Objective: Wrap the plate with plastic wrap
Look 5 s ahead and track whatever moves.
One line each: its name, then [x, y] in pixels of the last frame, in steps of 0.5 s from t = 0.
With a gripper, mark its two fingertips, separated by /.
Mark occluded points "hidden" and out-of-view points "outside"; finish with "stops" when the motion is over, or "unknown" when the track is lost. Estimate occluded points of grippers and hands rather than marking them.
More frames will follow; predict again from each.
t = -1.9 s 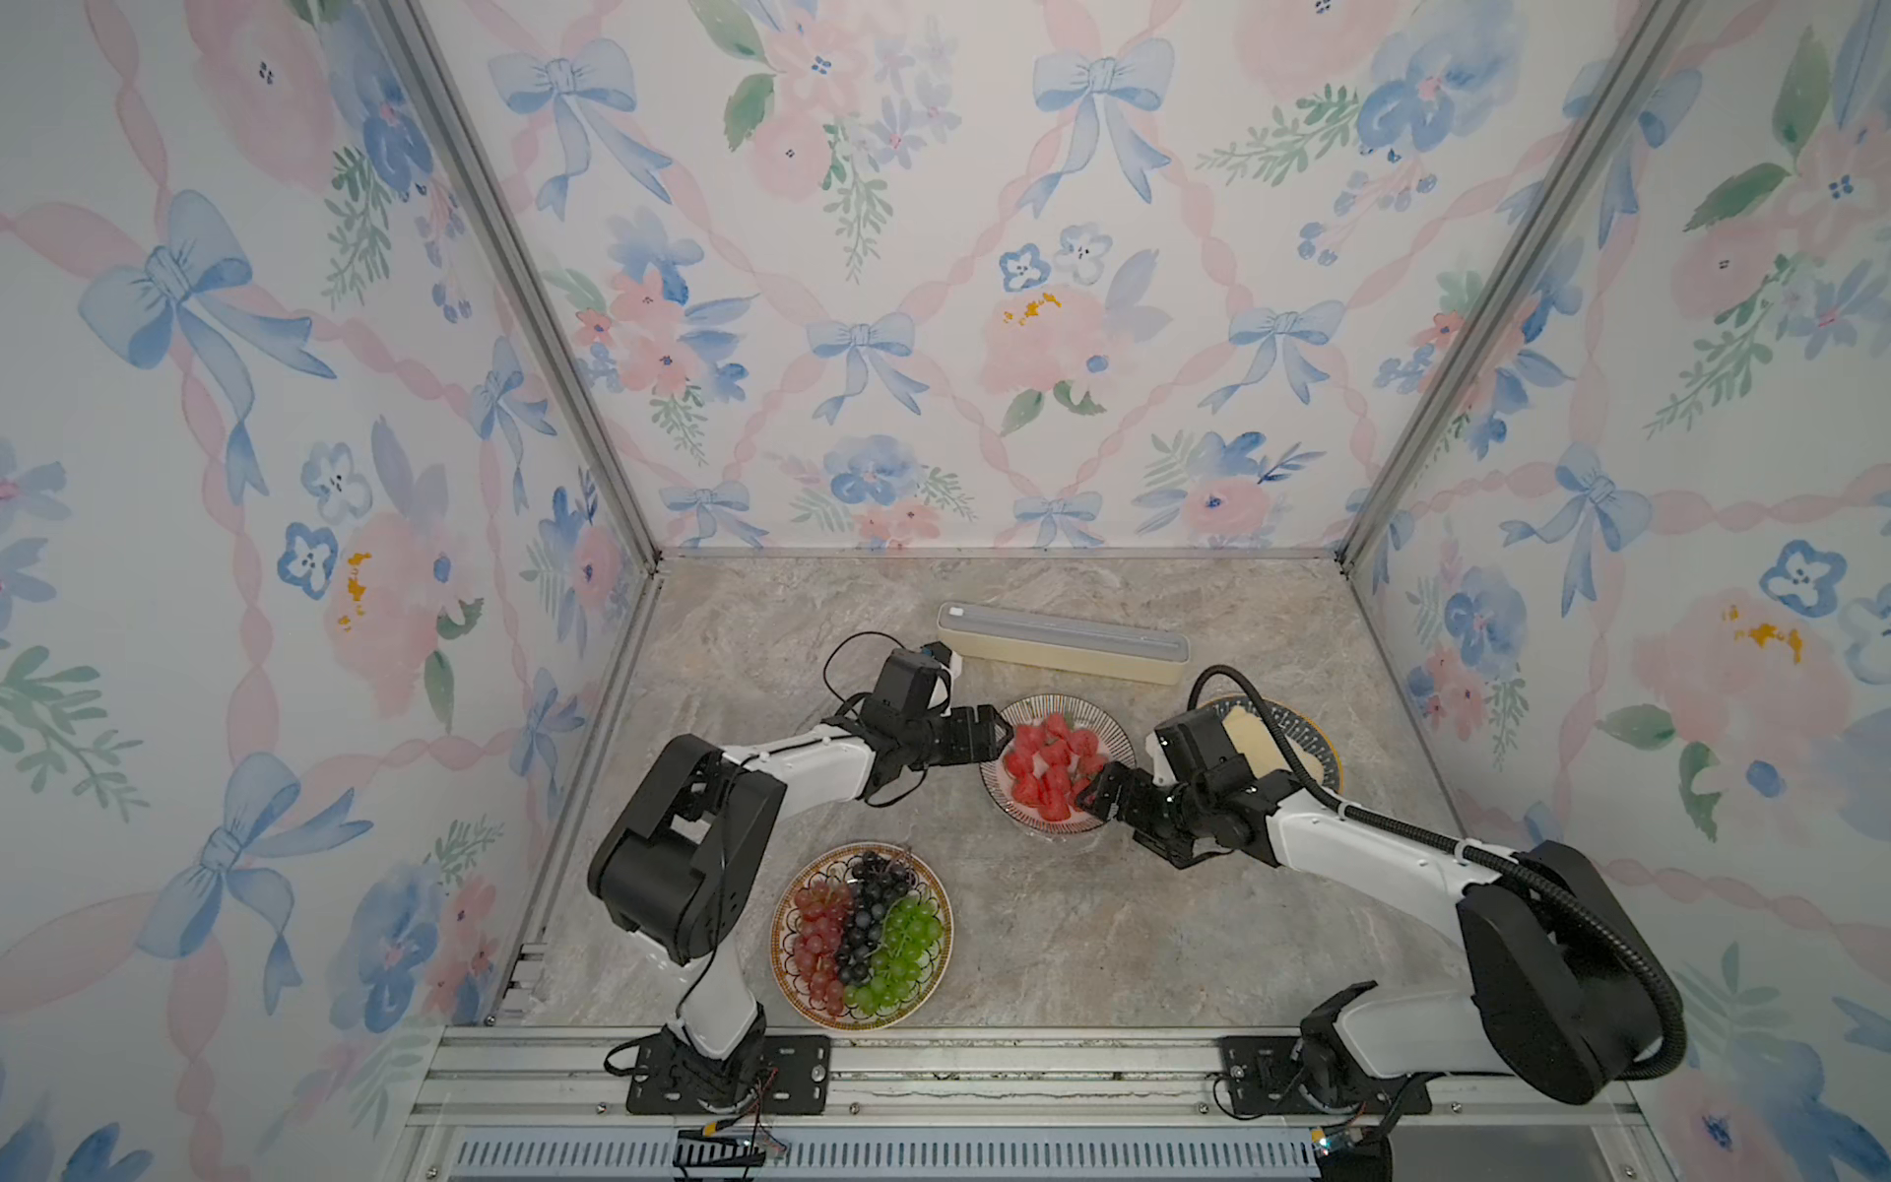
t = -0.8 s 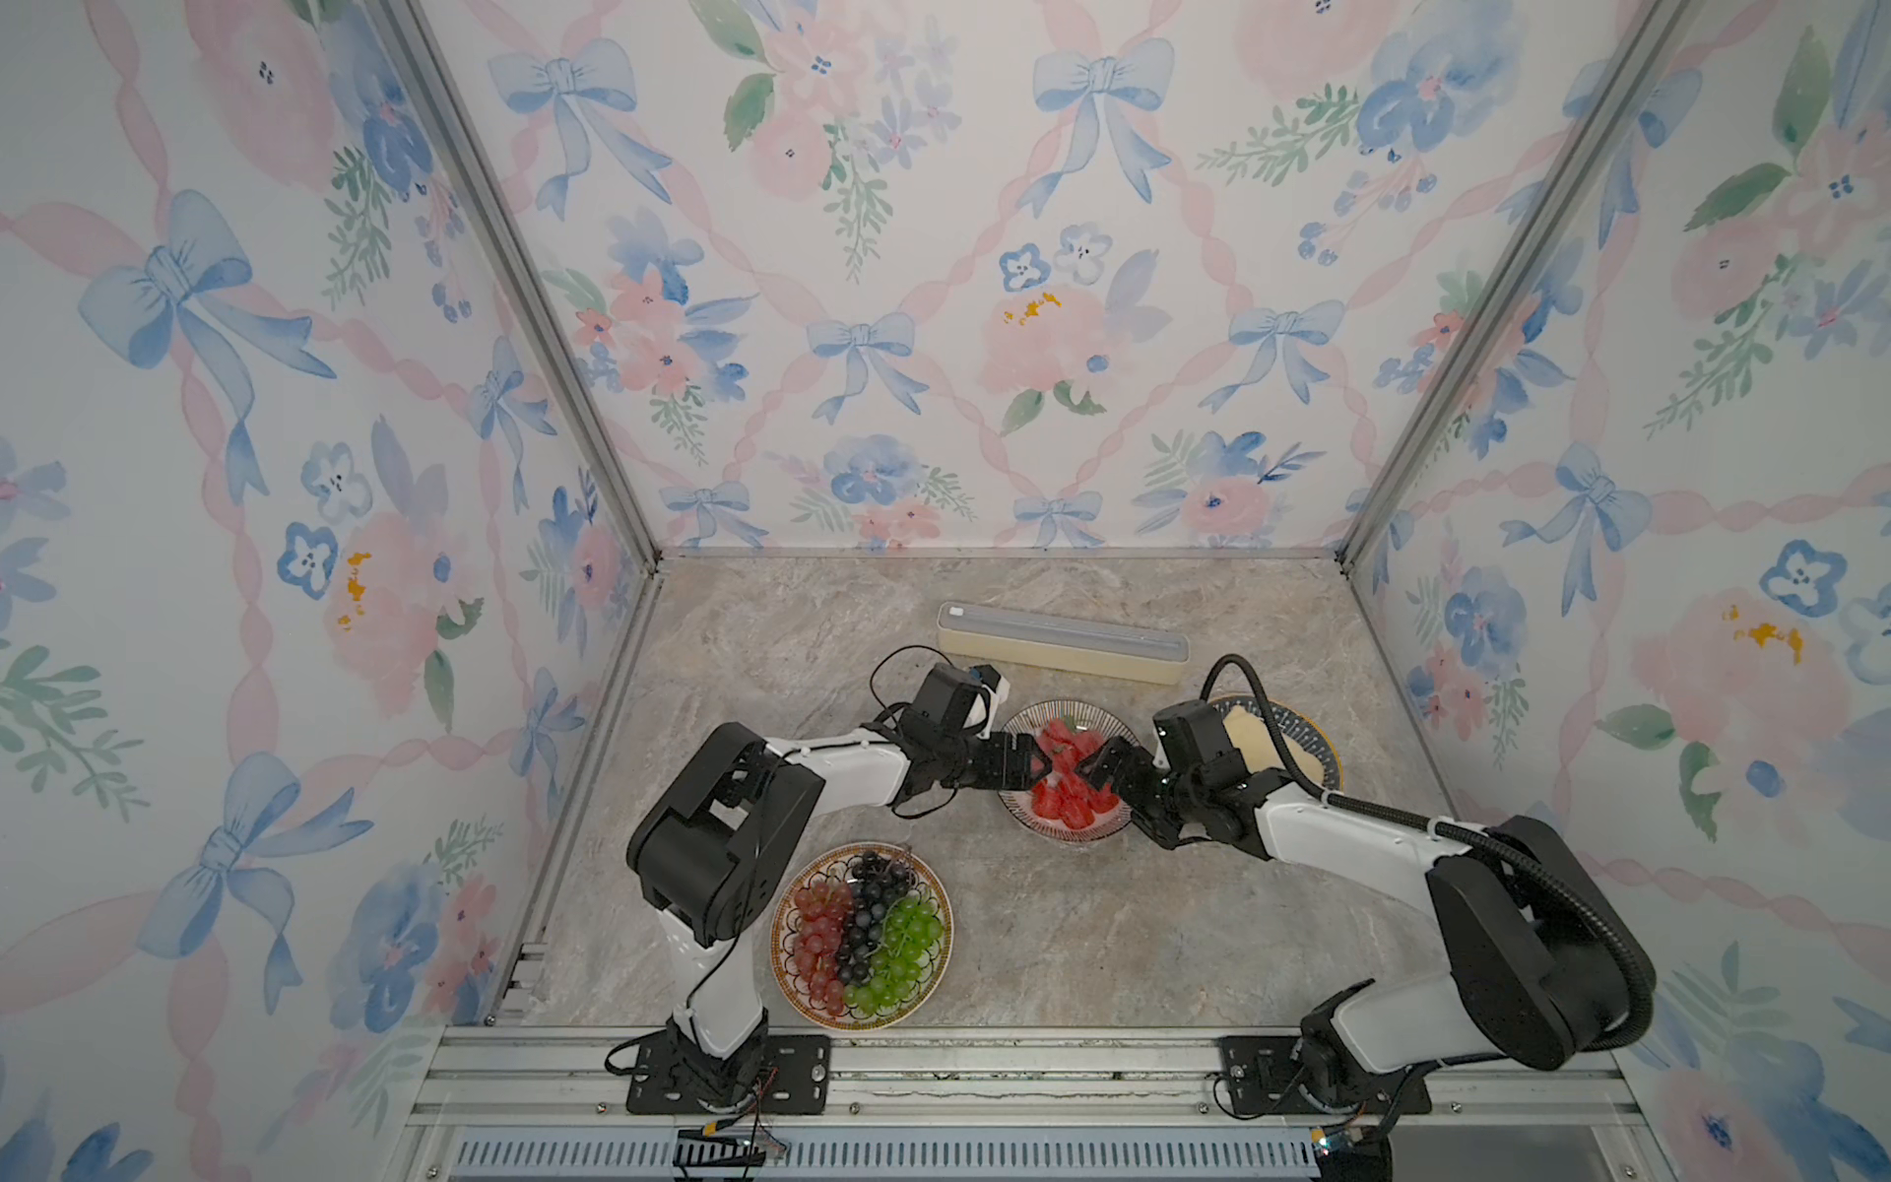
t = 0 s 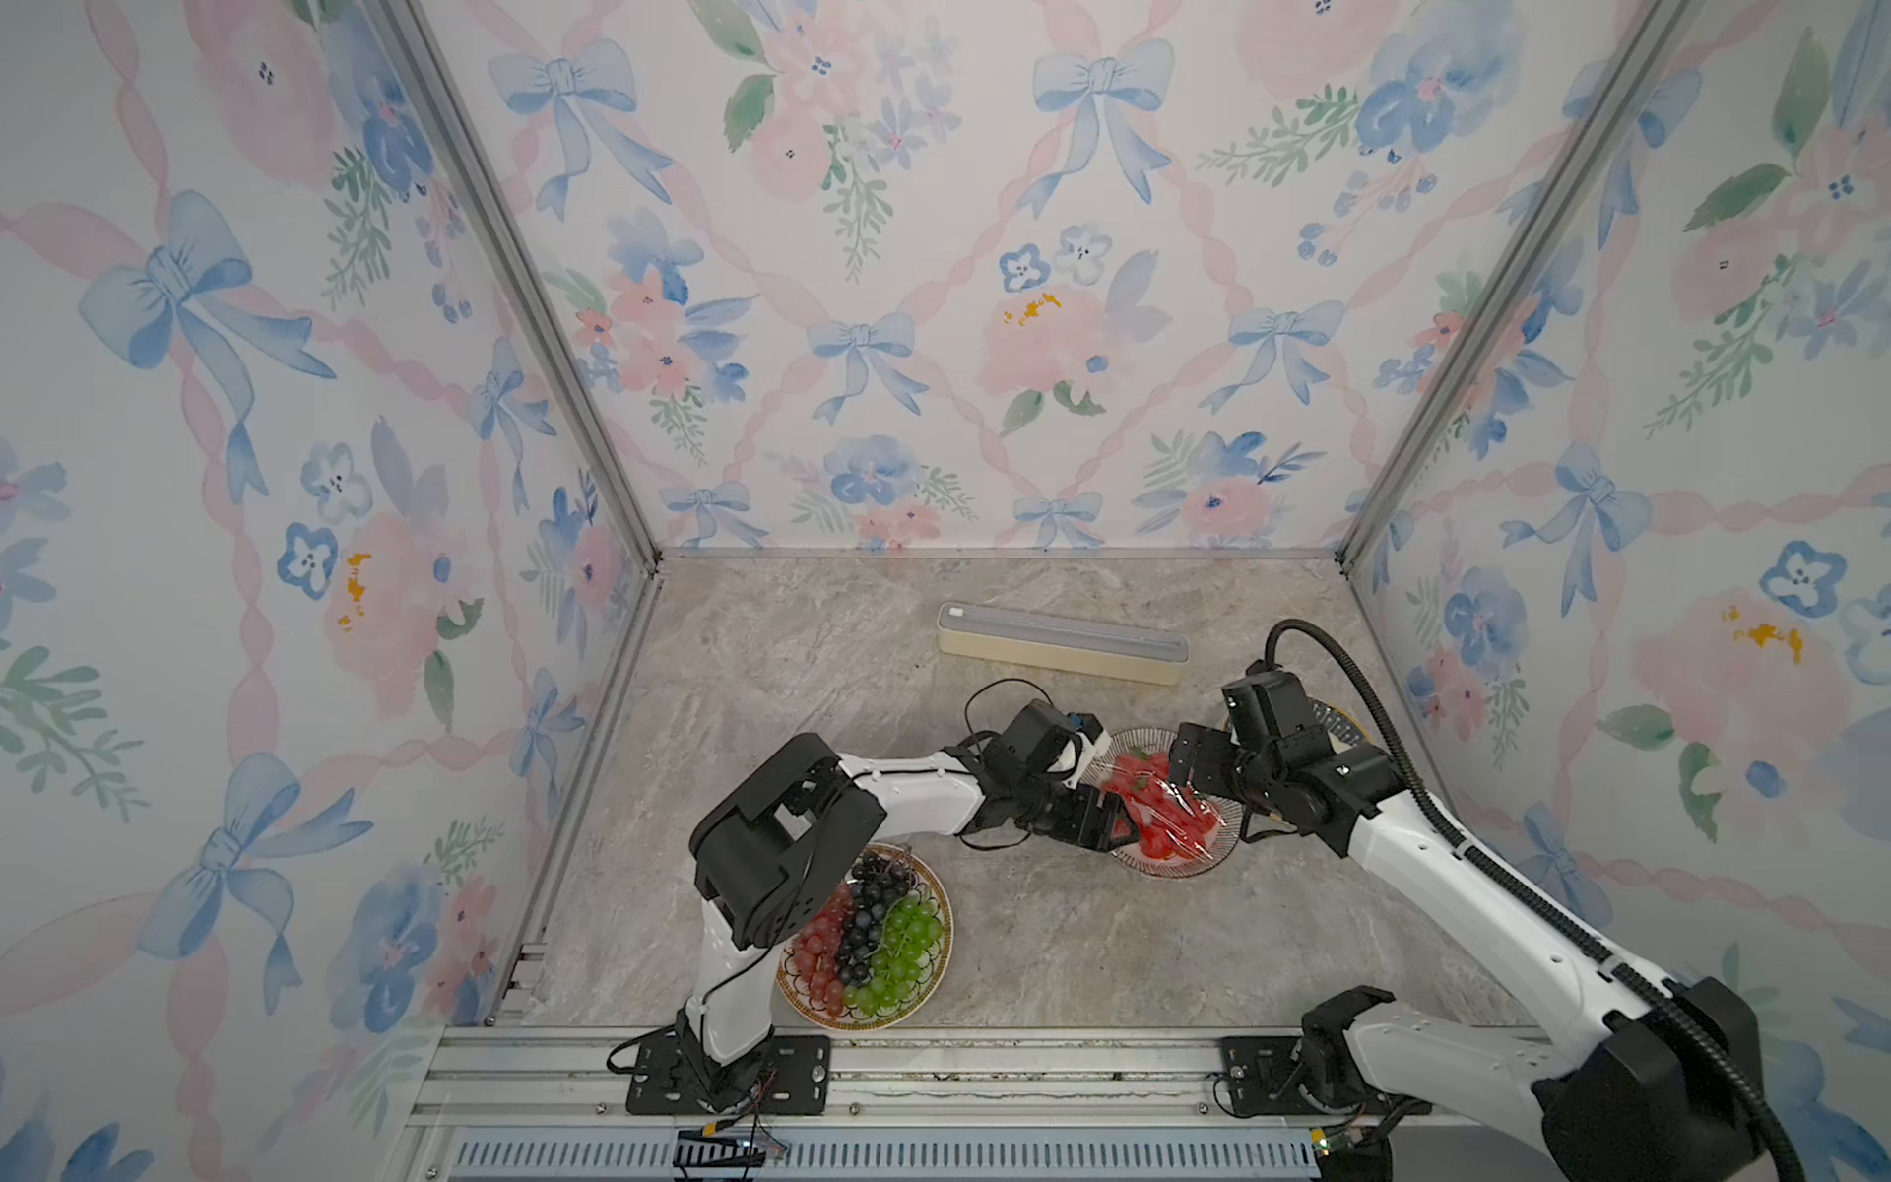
glass plate of strawberries: [1164, 801] [1220, 813] stops
patterned plate of grapes: [863, 934] [863, 934] [863, 934] [863, 934] [865, 934] [867, 934] [902, 902] [978, 823] [993, 807] stops
robot's left gripper: [1091, 826]/[1139, 837] [1151, 853]/[1196, 868] [1112, 825]/[1158, 842] [906, 682]/[962, 684] [783, 659]/[845, 647] [781, 666]/[841, 652] [778, 668]/[840, 653] [780, 672]/[840, 657] [836, 649]/[891, 636] [912, 601]/[959, 591] [959, 604]/[1000, 598]
robot's right gripper: [1174, 750]/[1250, 770] [1182, 749]/[1259, 768] [1188, 745]/[1267, 762] [1077, 771]/[1136, 764] [922, 864]/[955, 847] [919, 882]/[933, 875] [960, 856]/[962, 855] [1059, 787]/[1061, 787] [1097, 704]/[1143, 711] [1178, 636]/[1227, 668] [1143, 625]/[1187, 655]

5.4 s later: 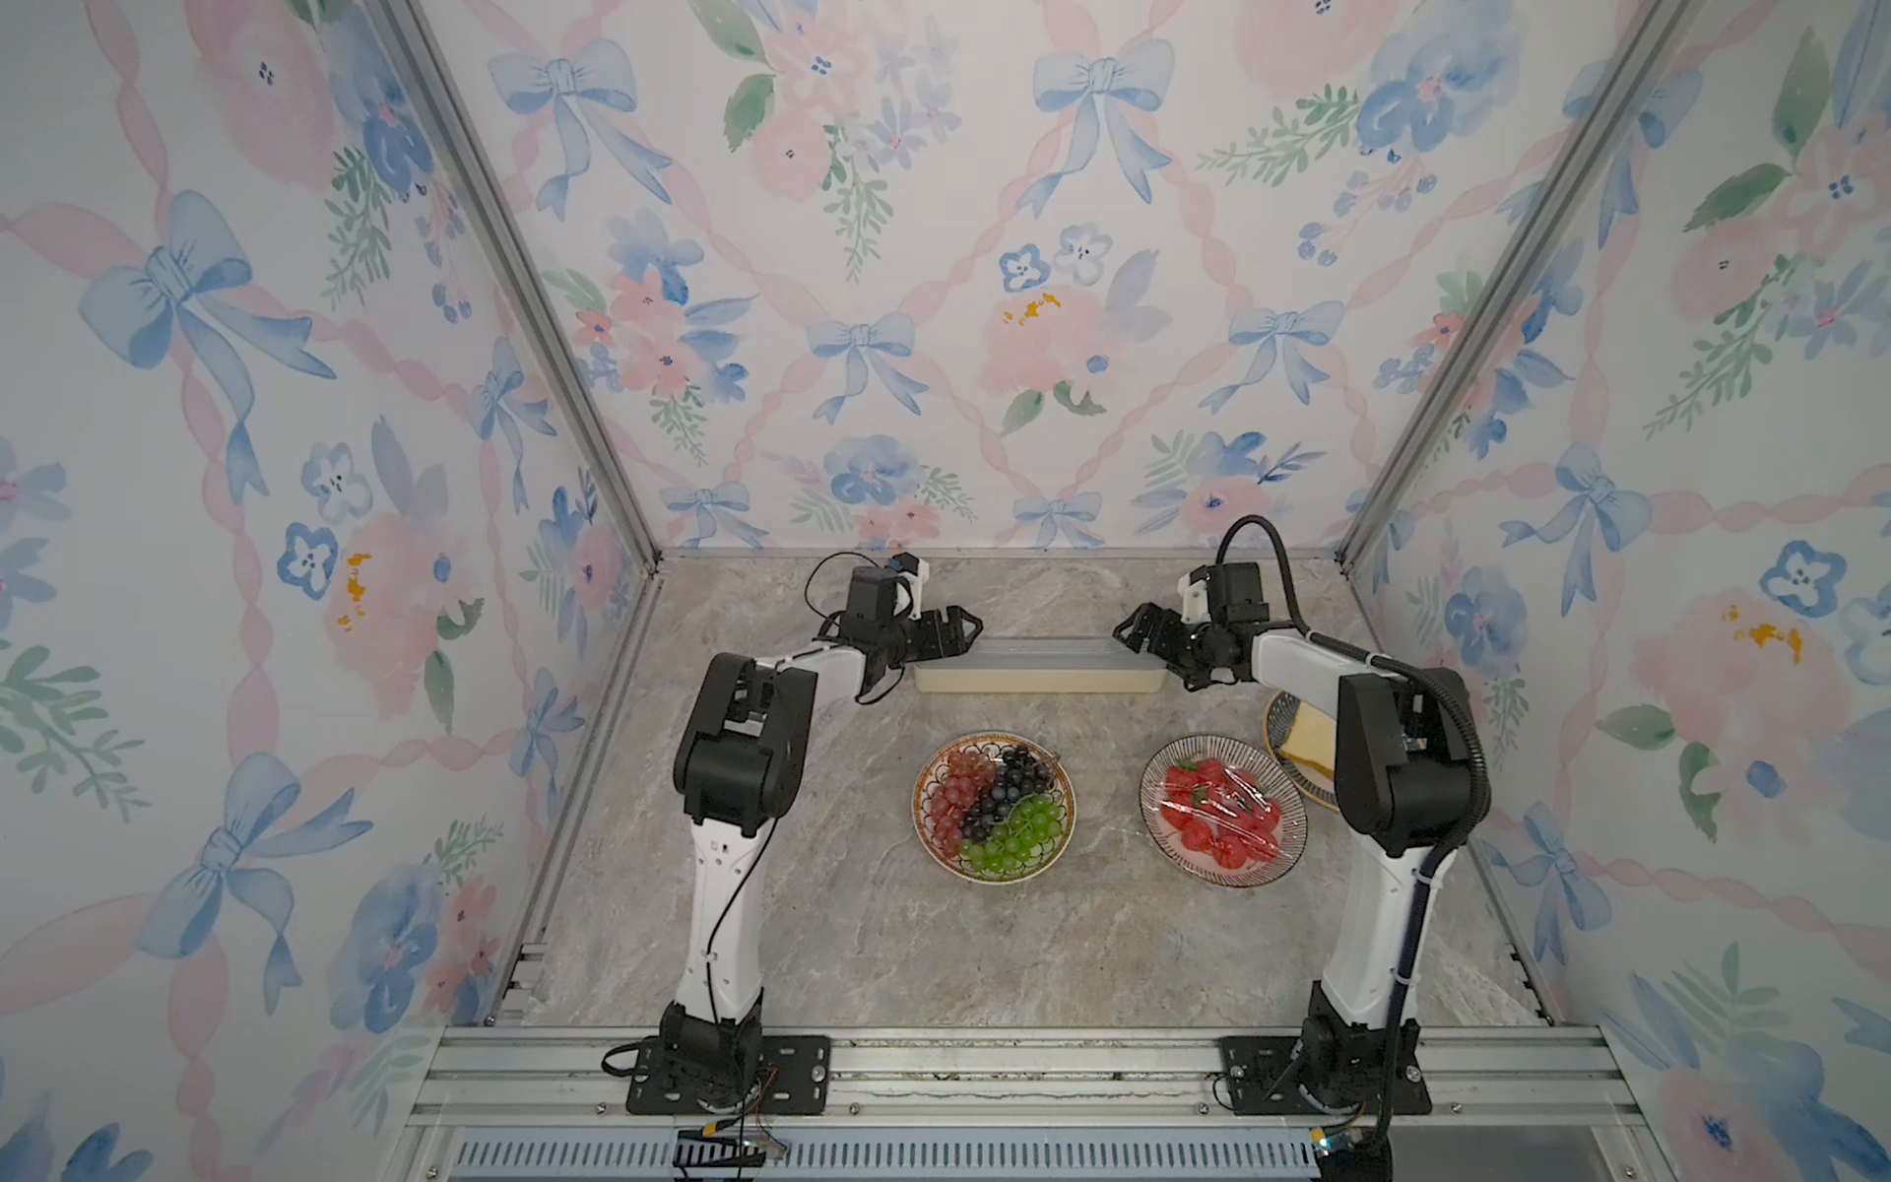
long plastic wrap dispenser box: [1040, 665] [965, 718] [962, 721] [967, 723] stops
robot's left gripper: [940, 633]/[983, 626] [893, 674]/[941, 665] [799, 692]/[855, 670] [839, 729]/[889, 705] [847, 727]/[897, 704] [849, 728]/[900, 706] stops
robot's right gripper: [1114, 633]/[1159, 659] [1052, 691]/[1099, 710] [1053, 664]/[1116, 663] [1016, 694]/[1076, 682] [1016, 695]/[1077, 683] [1017, 692]/[1077, 678] [1015, 690]/[1075, 676] [981, 689]/[1037, 685] [903, 700]/[951, 701] [1025, 632]/[1067, 612] [1045, 688]/[1063, 659]

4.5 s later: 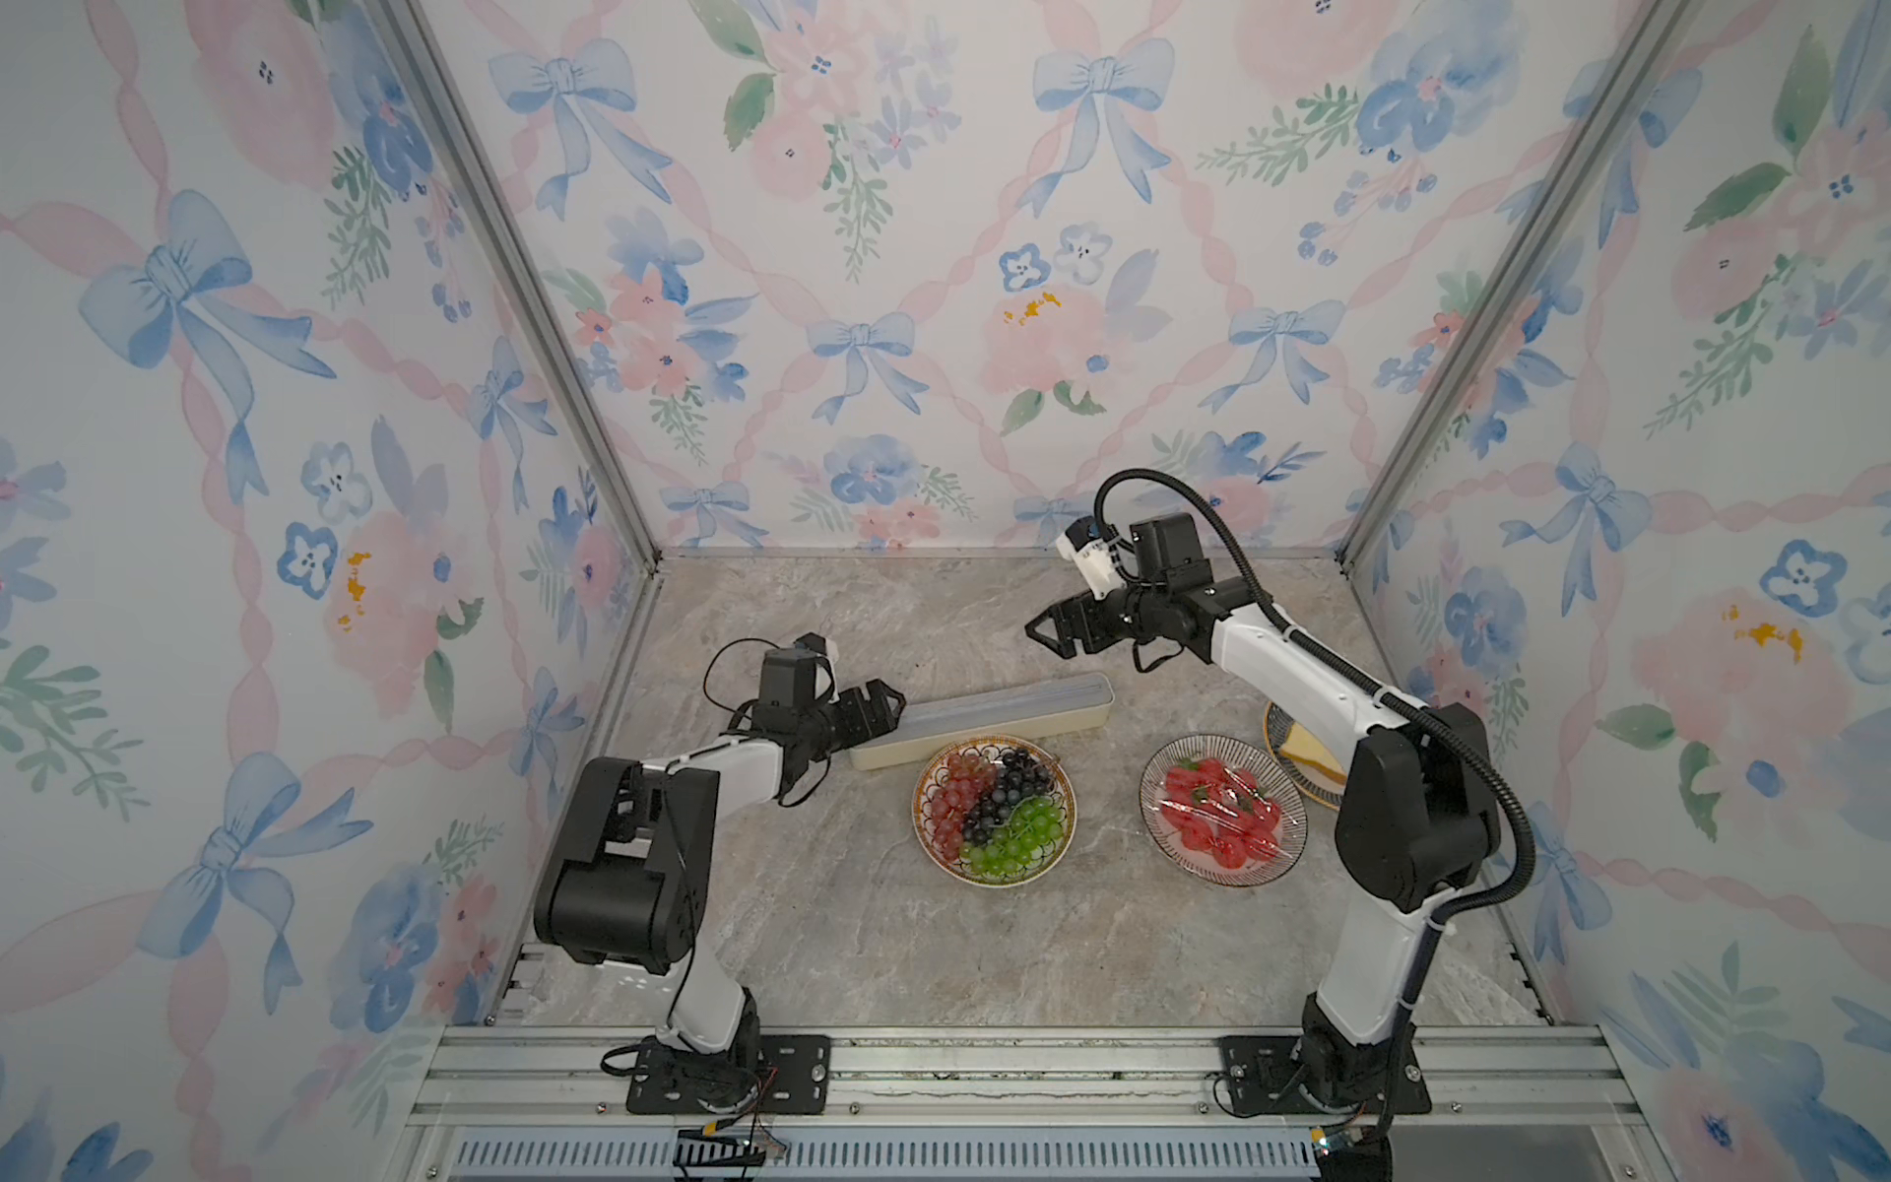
robot's left gripper: [855, 722]/[904, 702] [856, 715]/[905, 697] [856, 715]/[905, 697] [858, 679]/[911, 675] [947, 653]/[994, 685] [982, 655]/[1020, 689] [962, 662]/[994, 688] [900, 673]/[933, 697] [921, 697]/[924, 699] [926, 702]/[928, 704] [931, 676]/[933, 678]
robot's right gripper: [1025, 632]/[1067, 612] [1045, 688]/[1063, 659] [1043, 684]/[1054, 666] [1050, 677]/[1051, 676] [1055, 653]/[1056, 652] [1057, 653]/[1057, 652] [1060, 653]/[1061, 652] [1062, 653]/[1063, 652] [1062, 652]/[1062, 651] [1070, 642]/[1071, 641] [1075, 629]/[1076, 628]

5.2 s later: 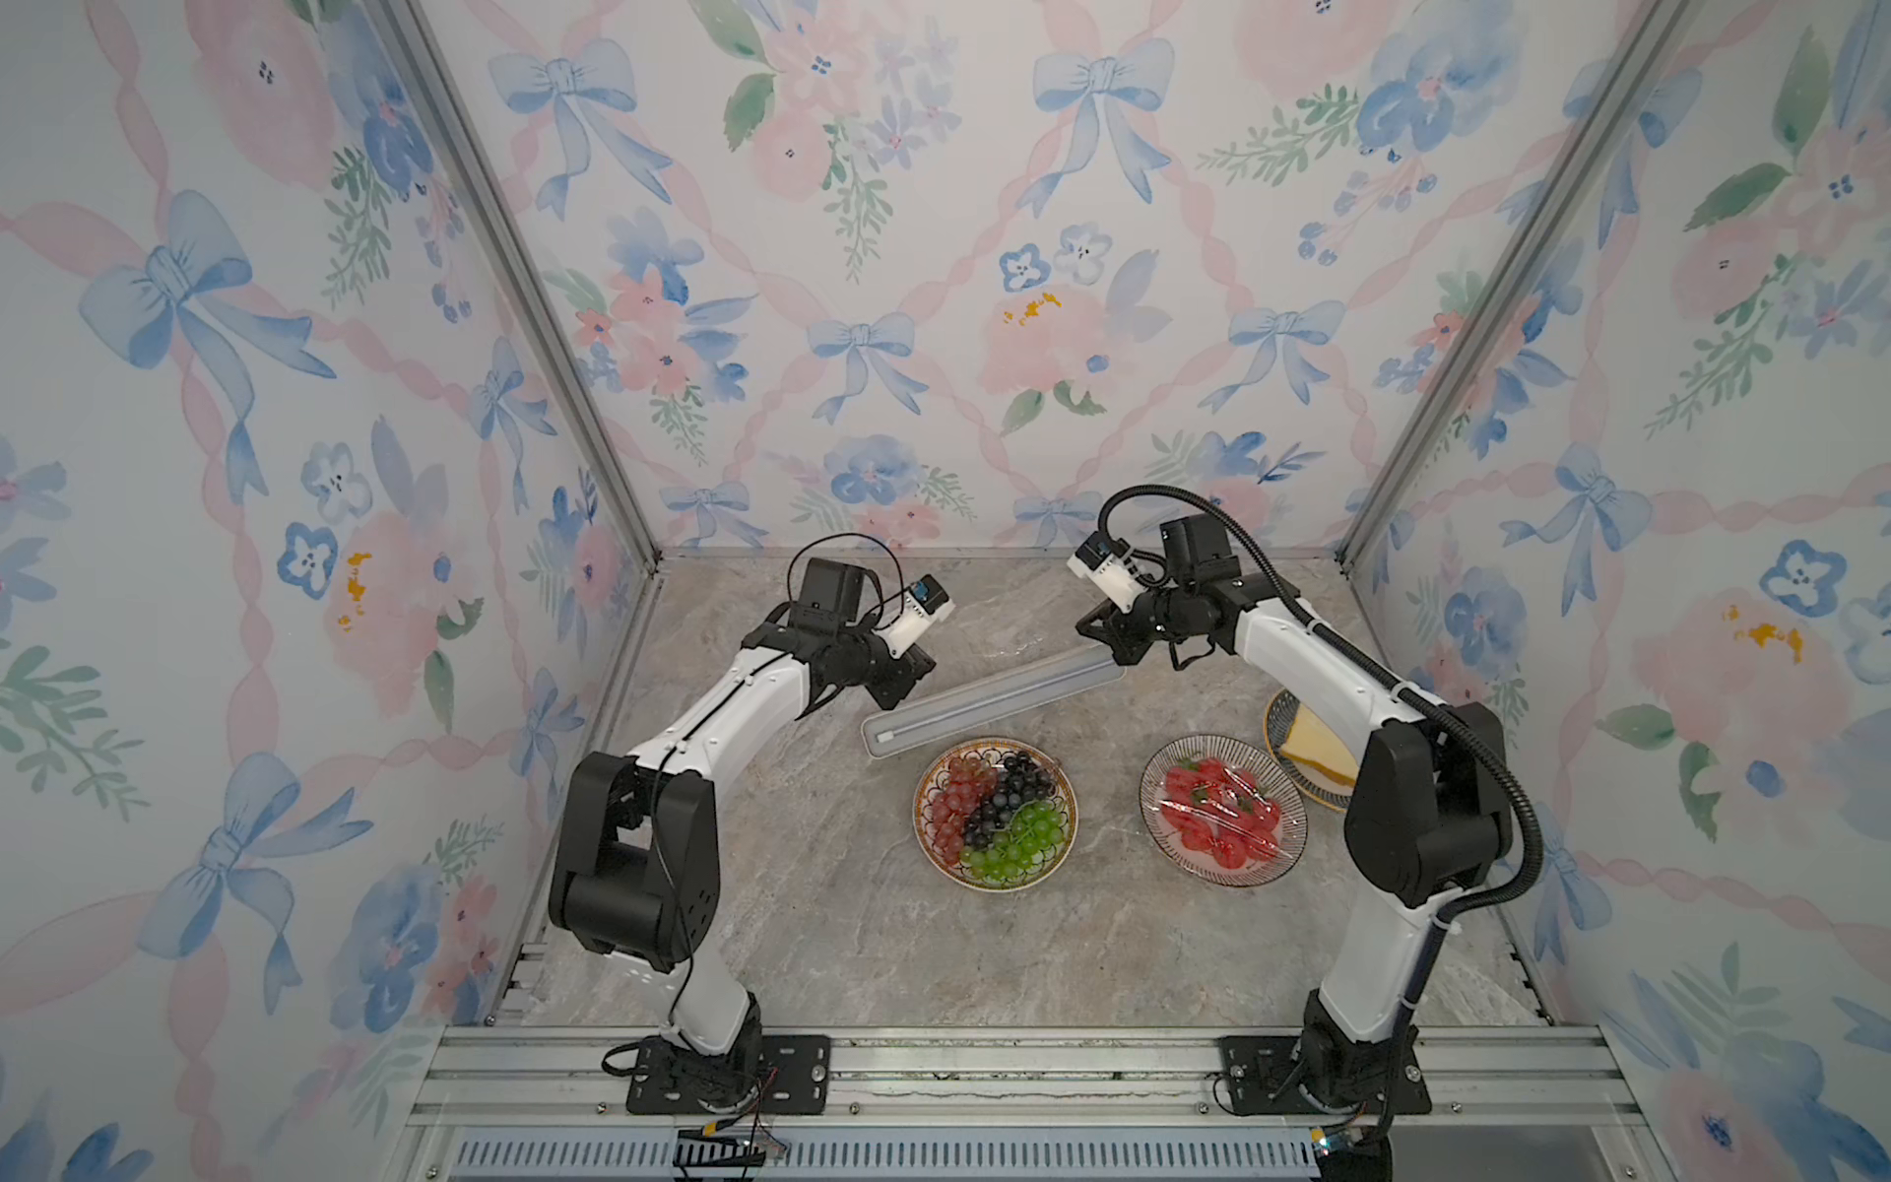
long plastic wrap dispenser box: [996, 697] [1002, 665] [1002, 632] [999, 637] [998, 645] [995, 648] [994, 654] [993, 664] [991, 674] stops
clear plastic wrap sheet: [999, 668] [1004, 626] [1004, 591] [1004, 589] [1004, 592] [1004, 595] [1003, 598] [1002, 602] stops
robot's left gripper: [932, 665]/[933, 666] [936, 608]/[937, 610] [934, 566]/[935, 568] stops
robot's right gripper: [1080, 627]/[1081, 626] [1096, 588]/[1097, 587] [1101, 548]/[1102, 546] stops

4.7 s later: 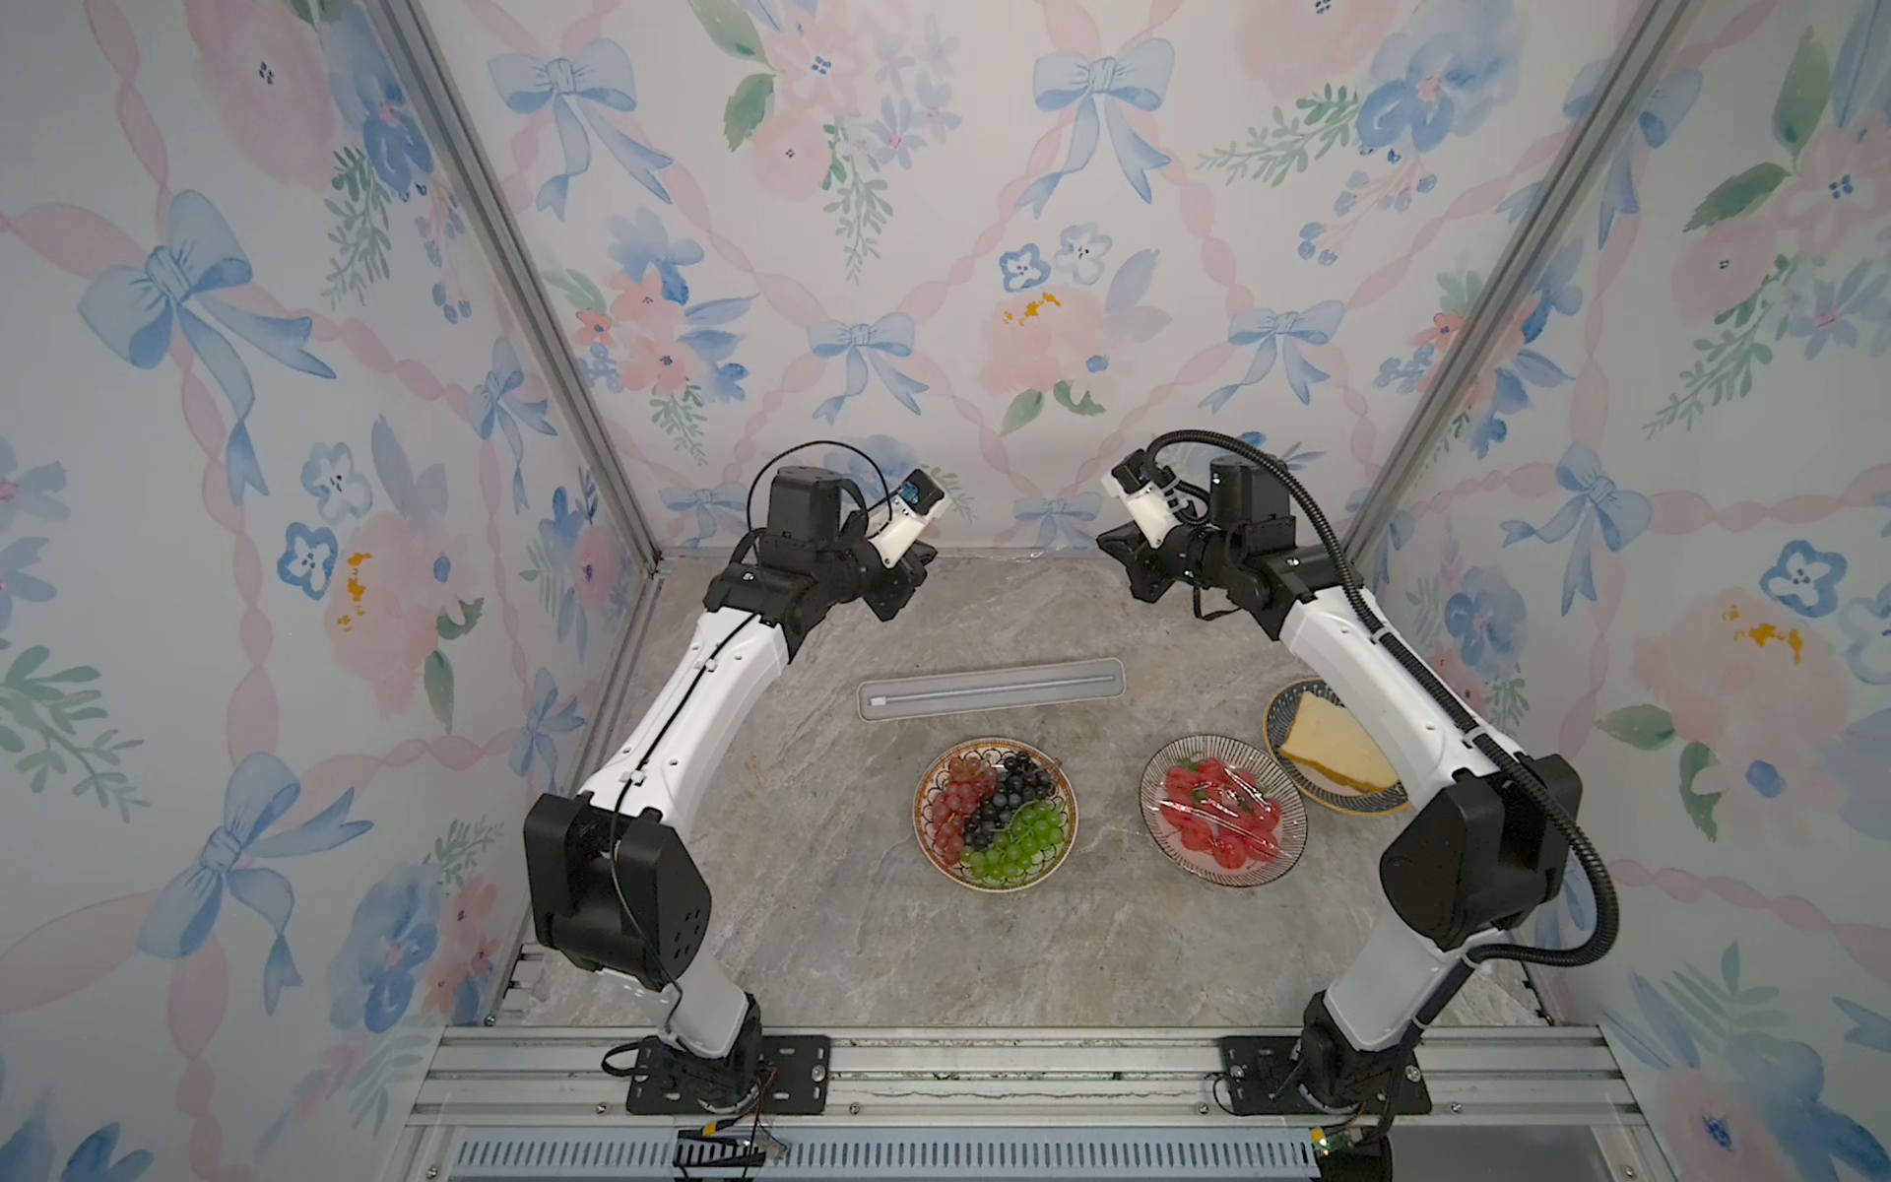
clear plastic wrap sheet: [1002, 615] [1002, 613] [1002, 609] [1008, 594] [1009, 598] [1011, 603] [1006, 592] [1004, 604] [1004, 675] [1008, 734] [1011, 759]
robot's left gripper: [932, 552]/[934, 554] [932, 551]/[933, 553] [930, 541]/[931, 543] [928, 521]/[929, 523] [928, 515]/[930, 517] [929, 514]/[931, 516] [928, 505]/[930, 507] [931, 518]/[933, 520] [945, 692]/[946, 694] [937, 804]/[939, 806] [938, 833]/[940, 834]
robot's right gripper: [1099, 541]/[1100, 540] [1098, 540]/[1099, 539] [1098, 531]/[1099, 529] [1112, 512]/[1113, 511] [1121, 503]/[1122, 502] [1120, 511]/[1121, 510] [1119, 509]/[1120, 508] [1110, 518]/[1111, 517] [1122, 652]/[1124, 651] [1124, 775]/[1125, 775] [1128, 825]/[1129, 824]

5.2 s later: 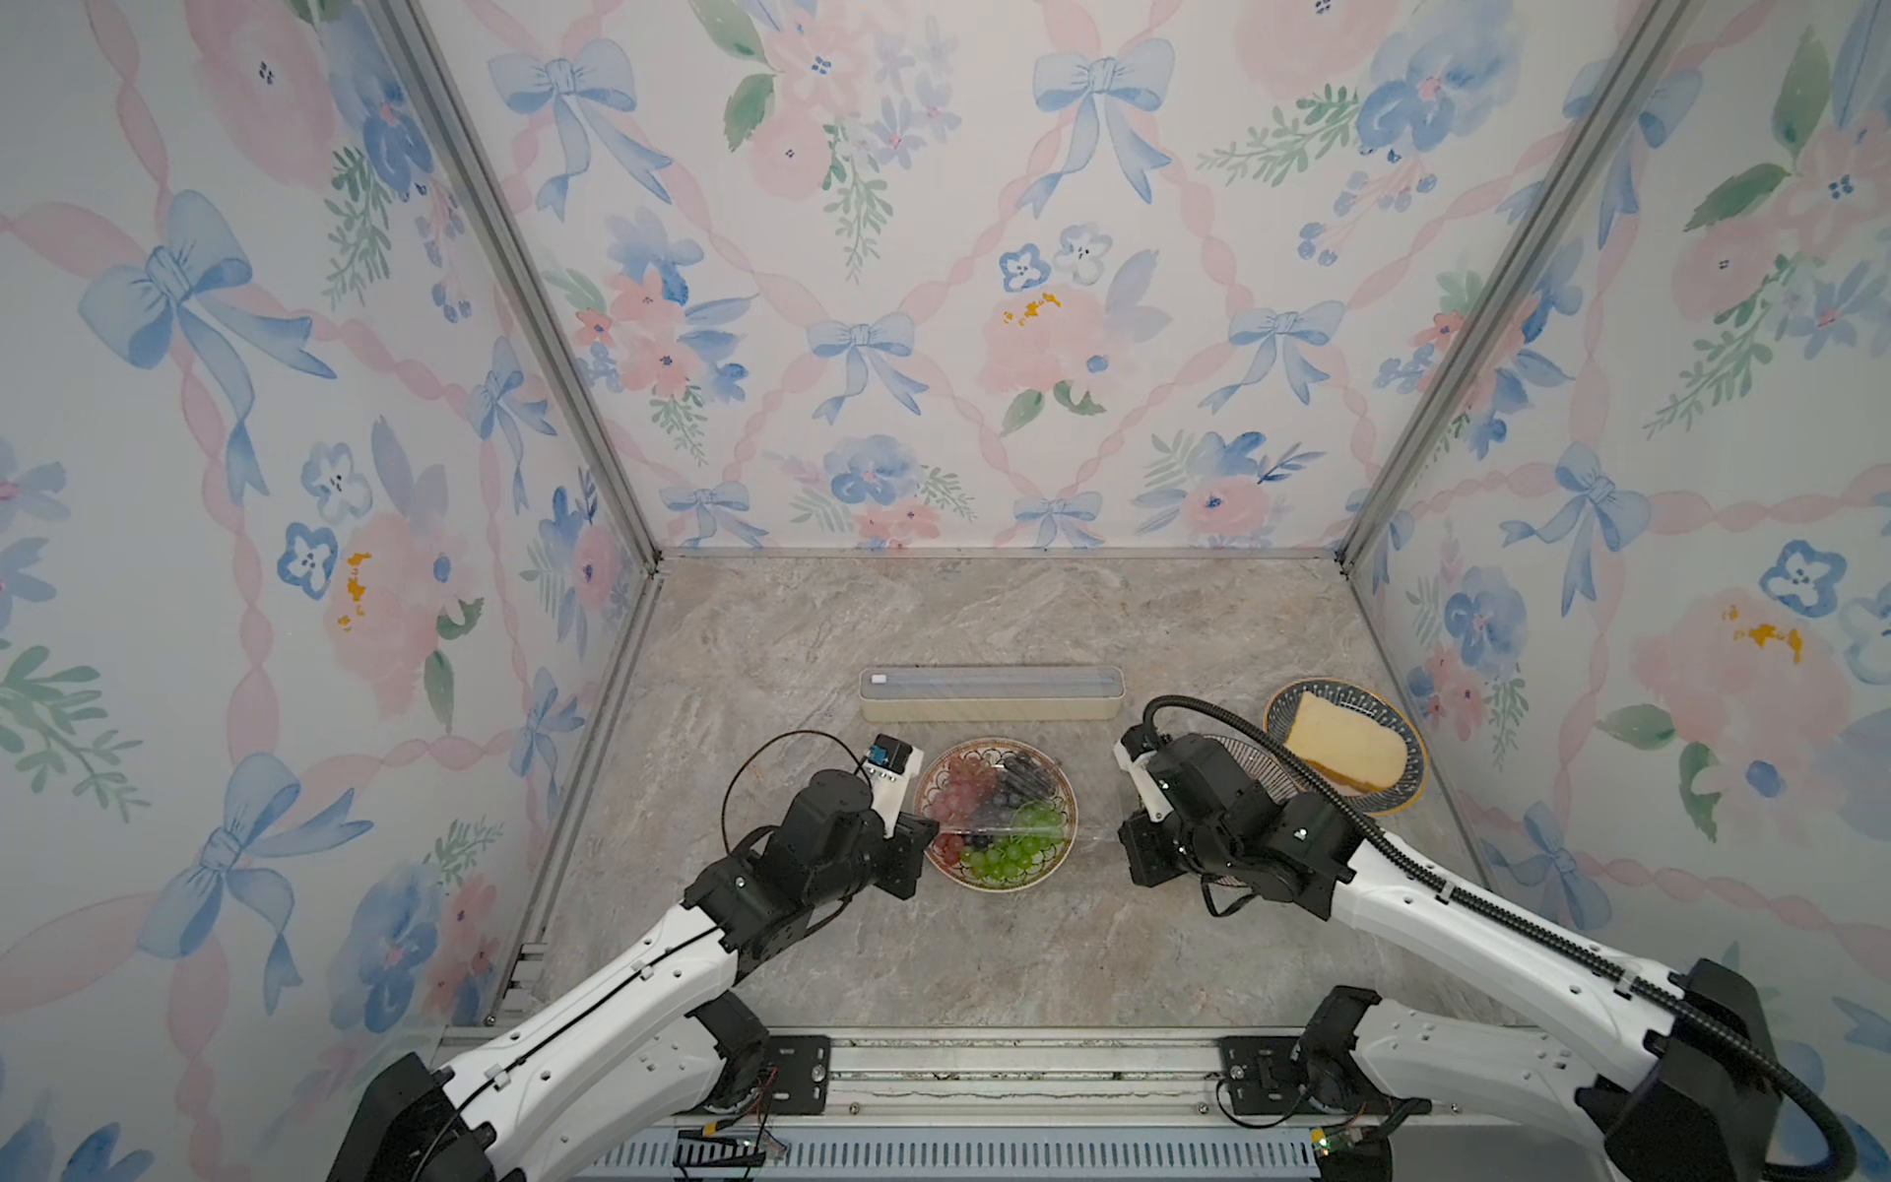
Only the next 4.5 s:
clear plastic wrap sheet: [1011, 765] [1011, 786] stops
robot's left gripper: [935, 828]/[937, 828] [935, 846]/[937, 846] [922, 892]/[924, 892] [914, 902]/[916, 902] [913, 868]/[915, 868] [879, 828]/[912, 829] [881, 825]/[929, 820] [899, 870]/[945, 863] [934, 841]/[977, 833] [914, 821]/[964, 812]
robot's right gripper: [1121, 836]/[1123, 835] [1125, 870]/[1127, 869] [1113, 913]/[1115, 912] [1106, 913]/[1108, 913] [1099, 879]/[1100, 879] [1098, 846]/[1137, 843] [1067, 852]/[1131, 861] [1023, 865]/[1082, 881] [997, 831]/[1052, 851] [1017, 827]/[1072, 847]

